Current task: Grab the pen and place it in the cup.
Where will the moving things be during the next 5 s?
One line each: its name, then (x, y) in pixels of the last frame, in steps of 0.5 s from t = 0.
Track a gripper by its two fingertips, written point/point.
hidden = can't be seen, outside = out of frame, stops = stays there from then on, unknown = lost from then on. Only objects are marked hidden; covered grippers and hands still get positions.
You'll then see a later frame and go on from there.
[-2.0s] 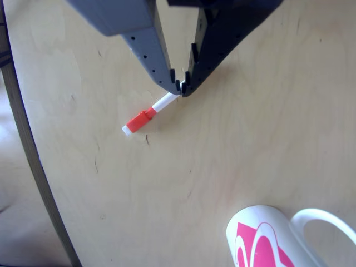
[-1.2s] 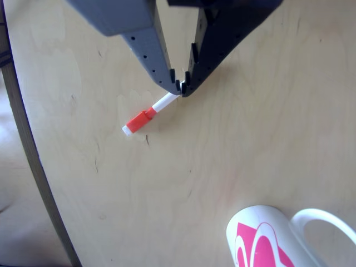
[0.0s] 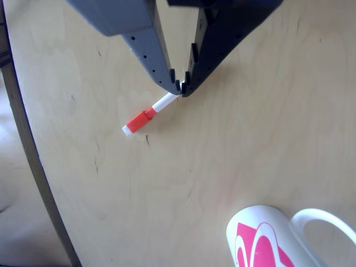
white marker pen with red cap: (161, 104) (159, 108) (179, 81) (189, 61) (174, 80) (169, 90) (167, 101) (166, 112) (162, 110) (157, 104) (156, 102)
grey and black gripper: (179, 94)/(184, 96) (179, 94)/(184, 96) (179, 94)/(184, 96) (179, 94)/(184, 96) (165, 97)/(184, 96) (150, 98)/(184, 96) stops

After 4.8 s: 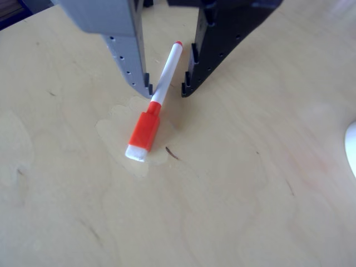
white marker pen with red cap: (156, 102) (156, 102) (164, 109) (172, 110) (177, 110) stops
grey and black gripper: (151, 98)/(184, 96) (151, 98)/(184, 96) (157, 97)/(184, 96) (164, 97)/(184, 96) (169, 96)/(184, 96) stops

